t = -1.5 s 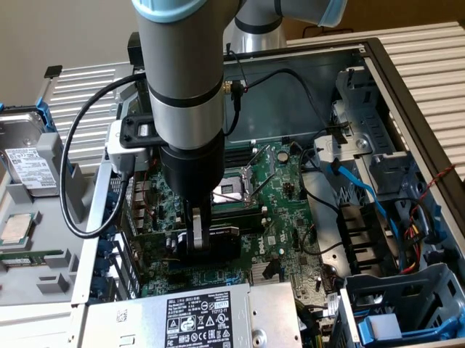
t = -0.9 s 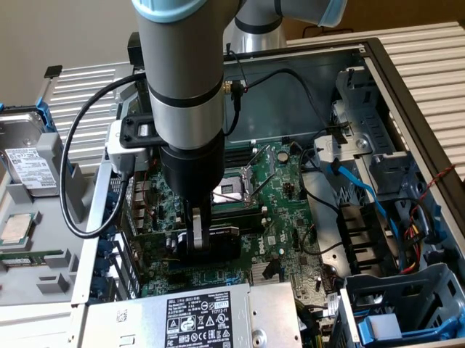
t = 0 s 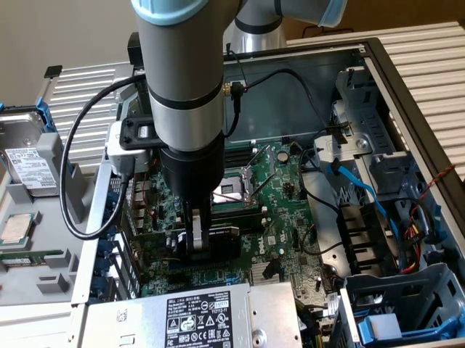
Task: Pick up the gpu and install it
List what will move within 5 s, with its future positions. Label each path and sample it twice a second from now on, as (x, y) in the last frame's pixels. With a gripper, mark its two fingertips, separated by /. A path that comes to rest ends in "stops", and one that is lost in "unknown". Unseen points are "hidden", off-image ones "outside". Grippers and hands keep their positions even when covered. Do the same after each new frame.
black two-finger gripper: (199, 258)/(199, 242) (199, 259)/(199, 241) (199, 259)/(199, 241) (199, 258)/(199, 241) (199, 260)/(199, 238) (199, 259)/(199, 234) (198, 257)/(198, 231) (197, 254)/(197, 227) (196, 250)/(196, 224) (196, 247)/(196, 221) (195, 244)/(195, 217)

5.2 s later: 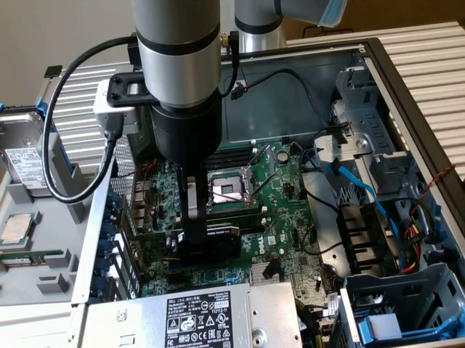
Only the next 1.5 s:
black two-finger gripper: (195, 243)/(195, 216) (195, 239)/(195, 219) (196, 236)/(196, 222) (196, 232)/(196, 224)

